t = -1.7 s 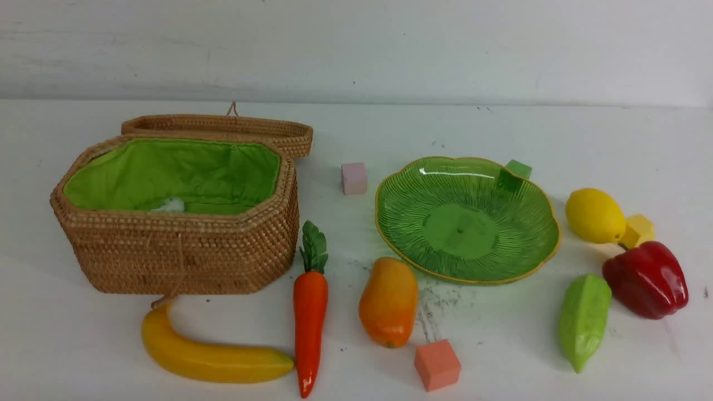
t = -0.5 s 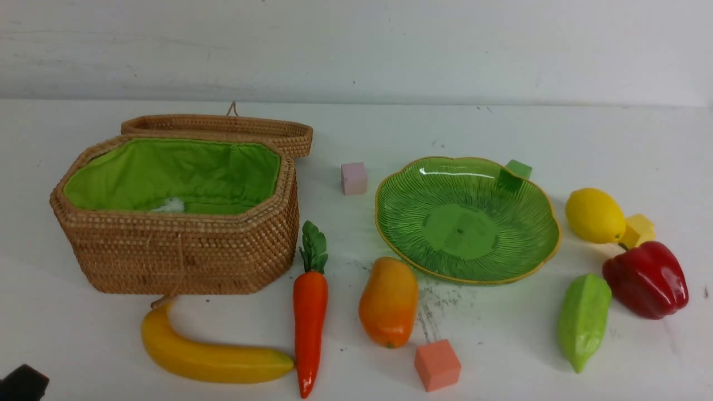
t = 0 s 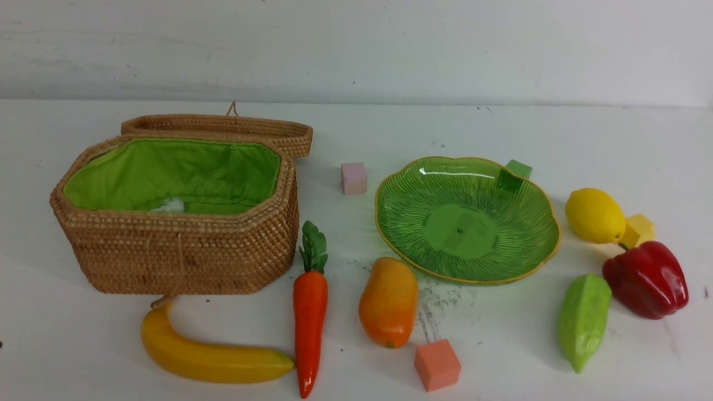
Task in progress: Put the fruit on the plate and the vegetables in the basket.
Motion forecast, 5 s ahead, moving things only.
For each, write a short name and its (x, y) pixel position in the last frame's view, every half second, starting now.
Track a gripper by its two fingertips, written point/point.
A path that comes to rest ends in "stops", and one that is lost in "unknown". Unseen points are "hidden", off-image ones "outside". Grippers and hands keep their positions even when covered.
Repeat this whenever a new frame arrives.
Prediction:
yellow banana: (206, 354) (206, 354) (206, 354) (206, 354) (206, 355) (198, 363) (207, 358) (376, 242) (451, 217) (464, 228) (462, 235)
robot's left gripper: outside outside outside outside (218, 351)/outside (226, 364)/outside (207, 386)/outside (386, 196)/(410, 218) (490, 189)/(505, 209) (478, 194)/(505, 233) (472, 157)/(476, 159)

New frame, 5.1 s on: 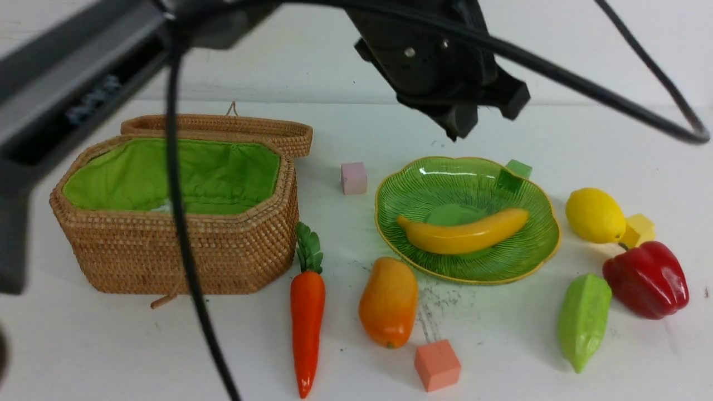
orange carrot: (308, 311) (308, 311) (308, 311) (331, 305) (368, 259) (254, 170) (150, 149) (166, 190) (178, 221) hidden hidden
robot's left gripper: (464, 125)/(464, 125) (274, 311)/(274, 311) (289, 333)/(332, 343) (303, 343)/(332, 351) (304, 304)/(330, 314) (192, 156)/(208, 184) (99, 151)/(109, 176) (103, 131)/(122, 175) (294, 200)/(298, 203) (376, 286)/(420, 310) (364, 282)/(413, 309)

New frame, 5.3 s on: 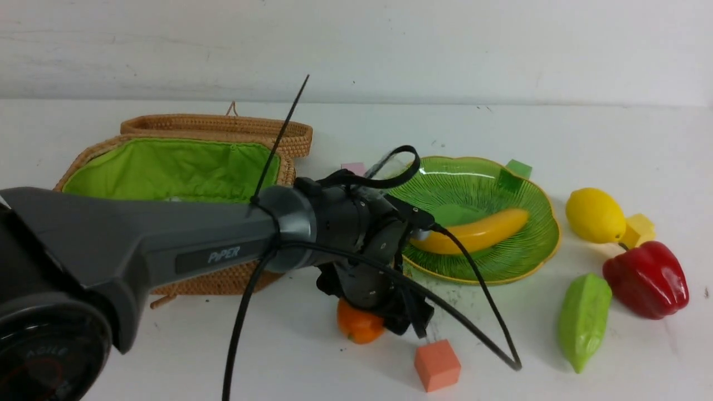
orange mango: (370, 300) (423, 189) (437, 169) (444, 189) (443, 188) (433, 184) stops
green ridged gourd: (584, 320) (584, 320) (584, 320) (584, 320) (584, 320) (584, 320) (584, 320) (584, 323) (518, 249) hidden hidden
robot's left gripper: (356, 298)/(399, 322) (406, 178)/(455, 204) (432, 155)/(475, 177) (419, 133)/(461, 151) (382, 84)/(382, 84) (48, 191)/(48, 191) (36, 217)/(36, 217) (55, 237)/(55, 237) (45, 272)/(45, 272) outside outside
robot's right gripper: outside outside outside outside outside (631, 323)/(663, 326) (557, 316)/(615, 333) (551, 328)/(592, 338) (497, 262)/(539, 266) (204, 129)/(242, 108) (180, 169)/(227, 135)

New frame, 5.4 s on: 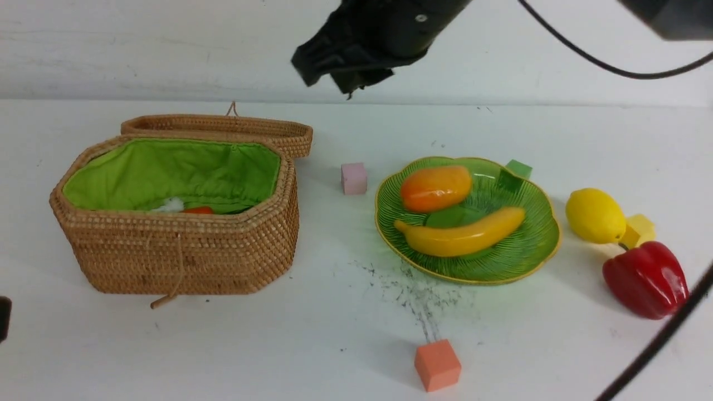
red bell pepper: (646, 280) (646, 280) (646, 280) (648, 277) (650, 270) (646, 262) (642, 254) (640, 249) (639, 244) (636, 233) (635, 230)
yellow lemon: (595, 216) (595, 216) (595, 216) (595, 216) (595, 215) (595, 214) (595, 212) (591, 206) (589, 202) (587, 195) (565, 183)
yellow cube: (636, 232) (636, 232) (636, 232) (636, 232) (636, 231) (636, 228) (636, 225) (636, 220) (635, 216) (631, 210) (629, 207)
robot's left gripper: outside (29, 331)/(29, 331) (32, 329)/(32, 330) (45, 315)/(46, 316) (53, 298)/(54, 299) (53, 299)/(54, 300) (53, 298)/(55, 300) (53, 299)/(55, 301) (54, 300)/(56, 302) (61, 313)/(63, 315) (63, 320)/(65, 322)
robot's right gripper: (343, 78)/(355, 72) outside (650, 299)/(709, 297) (642, 300)/(696, 294) (637, 289)/(687, 280) (631, 300)/(675, 292) (632, 298)/(670, 292) (647, 311)/(655, 311) (623, 259)/(681, 276) (604, 250)/(653, 266) (609, 252)/(647, 262)

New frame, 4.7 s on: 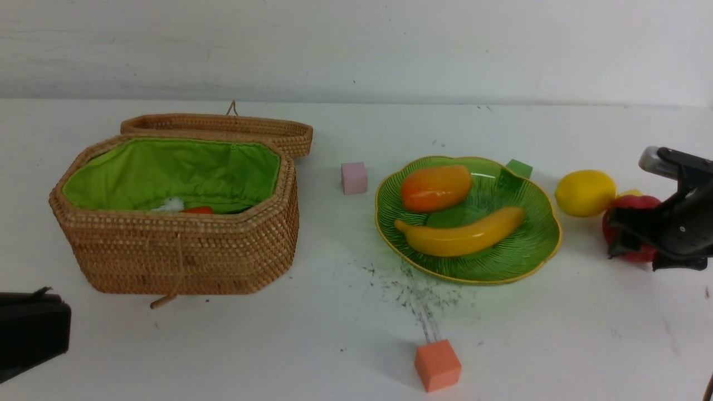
red bell pepper: (635, 228) (635, 232) (660, 208) (507, 115) (198, 95) (213, 197) (234, 194) stops
yellow lemon: (586, 193) (551, 177) (561, 177) (558, 177) (555, 178) (557, 178) (558, 178) (559, 177) (560, 177) (560, 177) (563, 170)
robot's left gripper: (63, 318)/(65, 320) (63, 328)/(64, 330) (63, 328)/(64, 330) outside outside outside (36, 250)/(39, 252) (65, 293)/(67, 296) (143, 263)/(146, 266) (179, 234)/(183, 237) (180, 233)/(184, 237)
robot's right gripper: (608, 251)/(648, 262) (608, 257)/(647, 267) (634, 236)/(678, 246) (483, 156)/(524, 151) (199, 143)/(238, 121) (193, 169)/(240, 134) (493, 21)/(497, 18) (612, 155)/(643, 156) (562, 162)/(605, 156) (541, 173)/(578, 166) (540, 175)/(576, 168)

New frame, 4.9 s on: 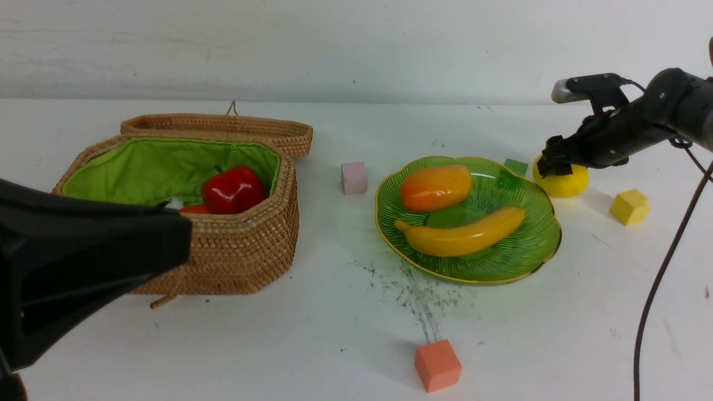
yellow lemon: (560, 174) (571, 155) (583, 136) (566, 141) (491, 193) (484, 203) (491, 206) stops
robot's left gripper: (180, 234)/(184, 237) (180, 236)/(183, 239) (179, 240)/(183, 244) (178, 242)/(182, 246) (170, 273)/(175, 278) (162, 275)/(164, 277) (36, 396)/(36, 396) outside outside stops
robot's right gripper: (541, 174)/(576, 166) (544, 185)/(585, 178) (550, 190)/(587, 184) (538, 136)/(578, 136) (475, 193)/(520, 188) (509, 140)/(538, 139) (684, 218)/(685, 218) outside outside outside outside

